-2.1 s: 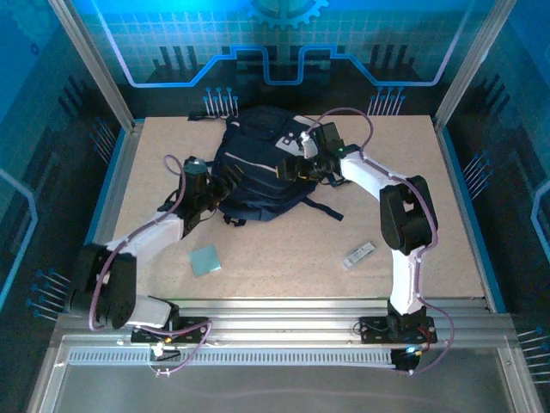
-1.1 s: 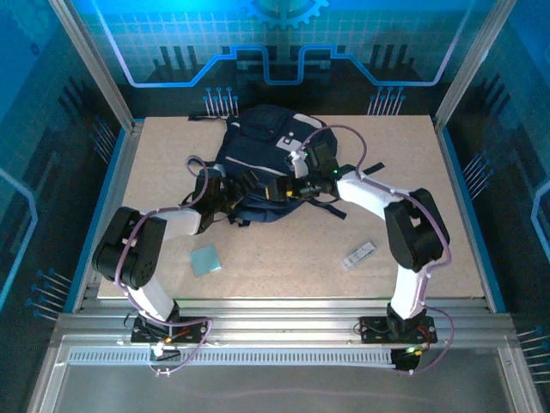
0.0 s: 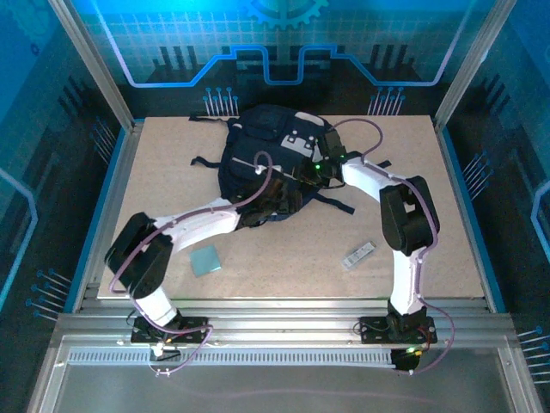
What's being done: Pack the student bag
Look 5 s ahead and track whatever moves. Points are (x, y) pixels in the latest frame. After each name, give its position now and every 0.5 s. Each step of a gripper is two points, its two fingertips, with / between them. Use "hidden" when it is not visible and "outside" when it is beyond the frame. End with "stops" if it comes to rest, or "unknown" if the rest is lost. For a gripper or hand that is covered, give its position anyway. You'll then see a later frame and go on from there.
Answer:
navy blue backpack: (274, 163) (274, 163) (274, 163) (274, 169) (278, 173) (286, 176) (293, 178) (287, 176) (287, 177) (296, 179) (299, 179)
robot's left gripper: (271, 199)/(295, 199) (281, 193)/(297, 194) (286, 199)/(287, 199) (283, 200)/(283, 200) (261, 201)/(261, 201) (295, 206)/(296, 206) (306, 204)/(306, 204) (288, 208)/(289, 208) (249, 195)/(249, 195) (295, 202)/(295, 202) (281, 200)/(281, 200)
robot's right gripper: (296, 175)/(303, 178) (298, 175)/(298, 175) (299, 177)/(300, 177) (301, 179)/(301, 179) (311, 178)/(311, 178) (330, 163)/(348, 172) (324, 188)/(337, 202) (327, 192)/(327, 192) (334, 185)/(334, 185) (317, 178)/(328, 189) (322, 180)/(323, 181)

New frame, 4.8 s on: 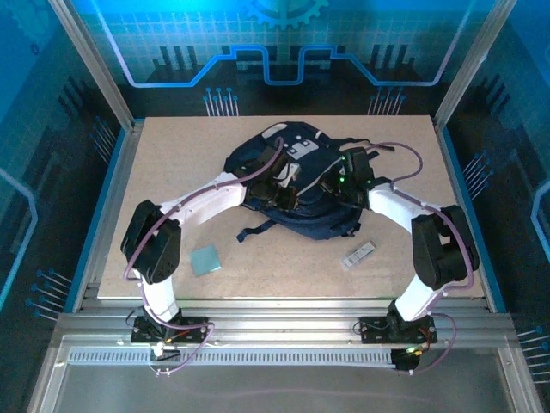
small white rectangular case: (359, 255) (359, 255) (359, 255) (359, 255) (366, 249) (374, 242) (383, 214) (384, 199) (365, 191) (321, 175) (306, 175)
robot's left gripper: (291, 203)/(292, 203) (258, 188)/(275, 188) (251, 185)/(276, 180) (253, 183)/(278, 178) (252, 187)/(278, 186) (283, 172)/(309, 184) (298, 180)/(320, 198) (309, 190)/(317, 198) (305, 177)/(305, 177) (302, 173)/(302, 173) (296, 169)/(296, 170)
robot's right gripper: (321, 182)/(321, 183) (323, 168)/(332, 176) (345, 192)/(372, 206) (345, 252)/(372, 268) (348, 256)/(366, 267) (359, 245)/(370, 251) (374, 210)/(384, 216) (375, 205)/(384, 211) (357, 194)/(365, 201) (314, 176)/(321, 184) (301, 173)/(313, 188)

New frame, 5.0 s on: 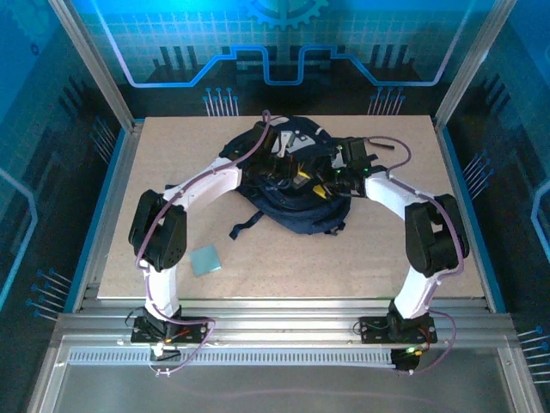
teal sticky note pad: (205, 260) (205, 260) (205, 260) (205, 260) (205, 260) (205, 260) (211, 241) (227, 218) (277, 188) (290, 186) (294, 183)
robot's left gripper: (296, 169)/(296, 170) (297, 169)/(297, 169) (271, 166)/(297, 165) (219, 206)/(249, 200) (187, 251)/(215, 238) (192, 263)/(218, 249) (196, 260)/(211, 251) (214, 213)/(225, 201) (270, 189)/(281, 178) (283, 187)/(293, 174) (289, 186)/(297, 173)
robot's right gripper: (301, 173)/(314, 188) (307, 171)/(310, 175) (303, 177)/(314, 183) (321, 193)/(348, 200) (323, 204)/(350, 210) (326, 200)/(353, 207) (327, 200)/(354, 208) (305, 199)/(328, 204) (290, 188)/(307, 193) (297, 188)/(314, 191) (297, 185)/(302, 187)

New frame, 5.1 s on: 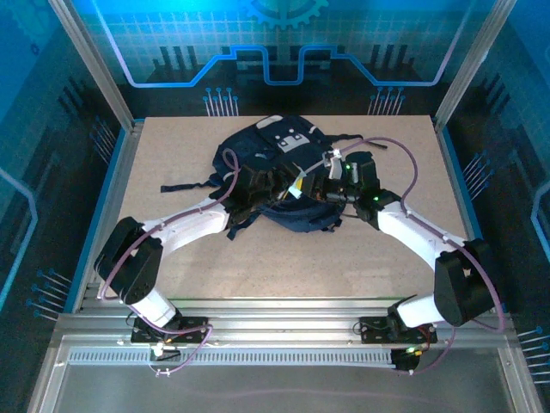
navy blue backpack: (284, 173) (284, 173) (284, 173) (284, 173) (285, 174) (285, 176) (285, 176) (288, 177) (290, 178) (293, 179) (297, 181)
teal sticky note pad: (295, 182) (321, 178) (359, 193) (363, 203) (335, 188) (308, 174) (305, 175) (307, 174) (308, 174) (309, 174) (315, 182)
robot's left gripper: (289, 185)/(298, 172) (282, 171)/(302, 158) (299, 172)/(321, 179) (300, 182)/(312, 191) (307, 175)/(307, 175) (304, 164)/(304, 164) (303, 163)/(304, 163) (305, 161)/(306, 161) (308, 163)/(309, 163) (309, 163)/(310, 163) (312, 162)/(313, 162)
robot's right gripper: (299, 184)/(301, 185) (324, 181)/(325, 182) (361, 193)/(363, 195) (366, 203)/(367, 204) (342, 192)/(344, 194) (306, 169)/(307, 171) (308, 173)/(309, 177) (309, 161)/(311, 163) (315, 172)/(316, 174) (306, 167)/(307, 169) (316, 166)/(328, 180)

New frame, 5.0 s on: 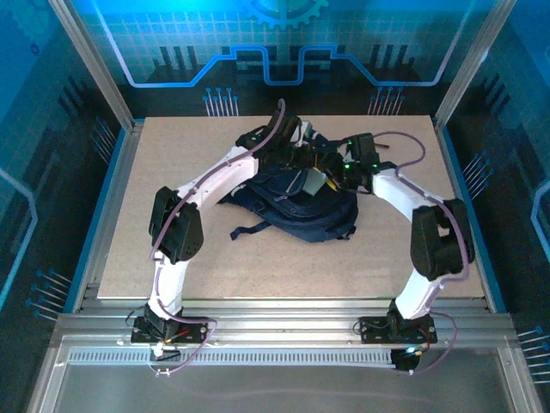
robot's left gripper: (312, 162)/(313, 162) (305, 159)/(328, 157) (255, 180)/(275, 171) (274, 183)/(283, 180) (293, 193)/(295, 193) (300, 192)/(300, 192) (303, 190)/(303, 190) (303, 191)/(304, 191) (303, 190)/(303, 190) (299, 184)/(299, 184) (274, 163)/(293, 156)
robot's right gripper: (315, 166)/(327, 180) (344, 169)/(360, 181) (316, 205)/(334, 213) (327, 216)/(337, 222) (343, 180)/(353, 187) (328, 196)/(340, 201) (310, 203)/(326, 208) (319, 204)/(331, 207) (335, 206)/(336, 206) (338, 207)/(338, 207) (285, 212)/(285, 212)

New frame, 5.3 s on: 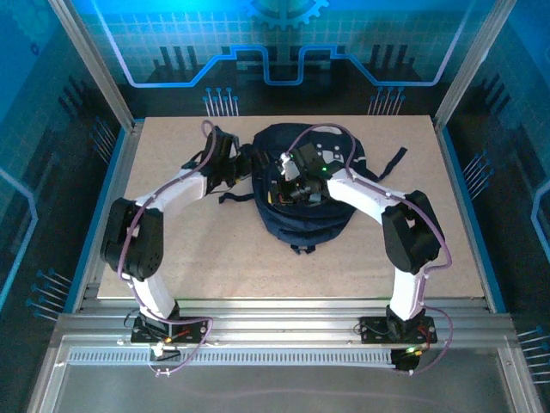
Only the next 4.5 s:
navy blue backpack: (308, 182) (311, 181) (309, 180) (301, 177) (292, 175) (279, 171) (281, 170) (282, 170) (280, 171) (278, 172)
robot's left gripper: (244, 174)/(264, 162) (253, 193)/(263, 179) (270, 186)/(270, 186) (258, 185)/(258, 184) (233, 167)/(245, 152) (230, 195)/(244, 177) (242, 201)/(245, 196) (235, 195)/(235, 194) stops
robot's right gripper: (271, 200)/(271, 200) (267, 201)/(267, 201) (298, 210)/(298, 210) (354, 206)/(354, 206) (318, 208)/(318, 208) (268, 203)/(269, 203) (285, 215)/(285, 215) (334, 195)/(335, 195) (313, 200)/(319, 196) (285, 223)/(294, 216)

